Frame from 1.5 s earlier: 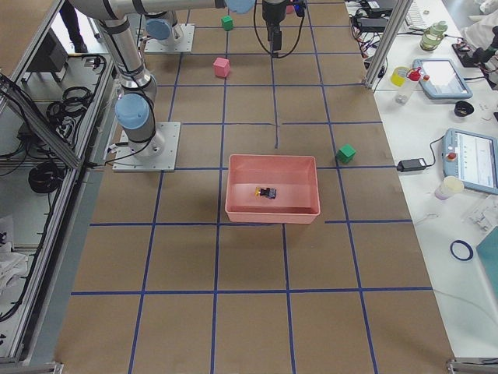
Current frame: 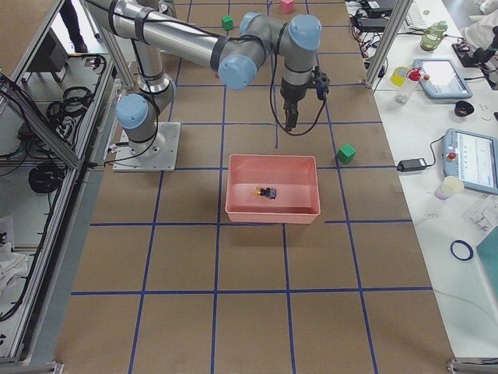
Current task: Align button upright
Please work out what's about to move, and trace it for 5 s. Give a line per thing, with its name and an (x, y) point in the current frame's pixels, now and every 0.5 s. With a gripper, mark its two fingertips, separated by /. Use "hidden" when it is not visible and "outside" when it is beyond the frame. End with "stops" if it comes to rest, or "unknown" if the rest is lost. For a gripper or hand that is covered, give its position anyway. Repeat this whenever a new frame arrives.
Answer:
yellow-capped black push button: (266, 192) (266, 192) (266, 192) (266, 192) (266, 192) (266, 192) (266, 192) (266, 192) (267, 192) (268, 191) (284, 175)
robot's right gripper: (287, 113)/(288, 133) (276, 156)/(276, 176) (265, 173)/(264, 193) (264, 177)/(263, 196) (265, 177)/(263, 196) (267, 177)/(266, 196) (270, 181)/(269, 200) (270, 181)/(269, 200) (270, 186)/(269, 198) (272, 188)/(271, 196) (288, 174)/(288, 183)

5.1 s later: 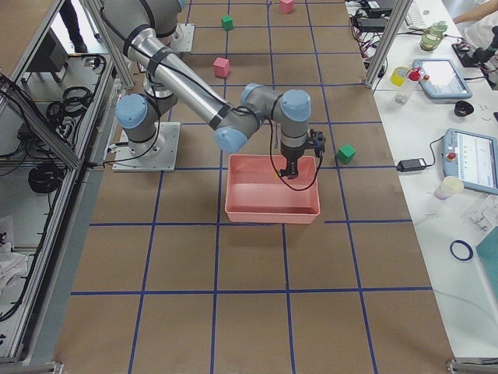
yellow-capped black push button: (286, 173) (286, 129) (286, 84) (281, 75) (274, 75) (273, 77) stops
robot's right gripper: (291, 169)/(292, 178) (305, 119)/(306, 127) (293, 78)/(293, 84) (281, 72)/(281, 78) (277, 74)/(277, 80) (276, 76)/(277, 82) (275, 78)/(276, 84) (274, 78)/(275, 84) (275, 73)/(276, 84) (284, 60)/(286, 74) (279, 50)/(280, 66)

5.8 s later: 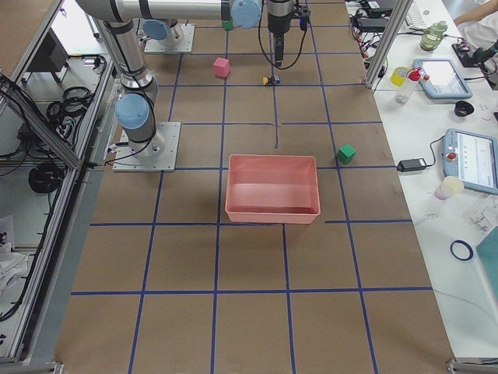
robot's left gripper: (276, 28)/(279, 34) (278, 45)/(282, 52) (278, 61)/(282, 69) (274, 71)/(279, 80) (270, 76)/(275, 84) (267, 77)/(273, 85) (268, 81)/(270, 85) (267, 80)/(269, 84) stops

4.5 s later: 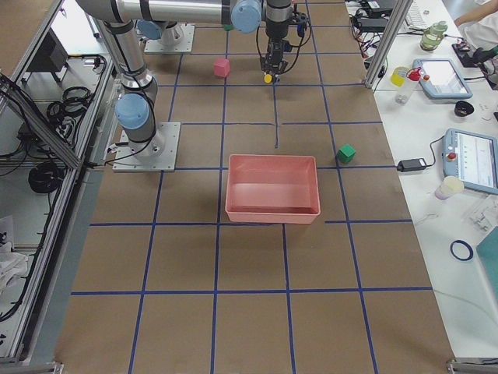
robot's left gripper: (268, 82)/(274, 83) (265, 80)/(272, 81) (266, 74)/(273, 74) (264, 74)/(272, 74) (262, 77)/(269, 78) (262, 80)/(269, 81) (262, 81)/(269, 82) (261, 81)/(269, 83) (258, 78)/(273, 80) (263, 70)/(278, 73) (273, 50)/(291, 51)

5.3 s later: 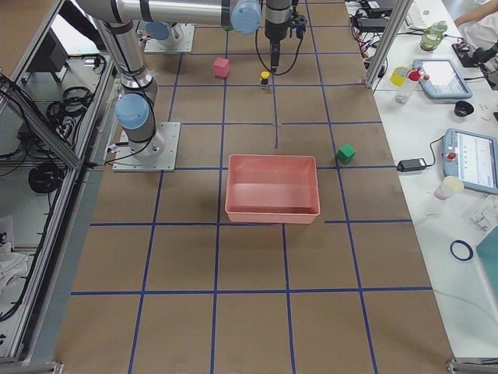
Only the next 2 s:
robot's left gripper: (273, 37)/(290, 39) (270, 12)/(282, 19) outside/(273, 2) outside outside

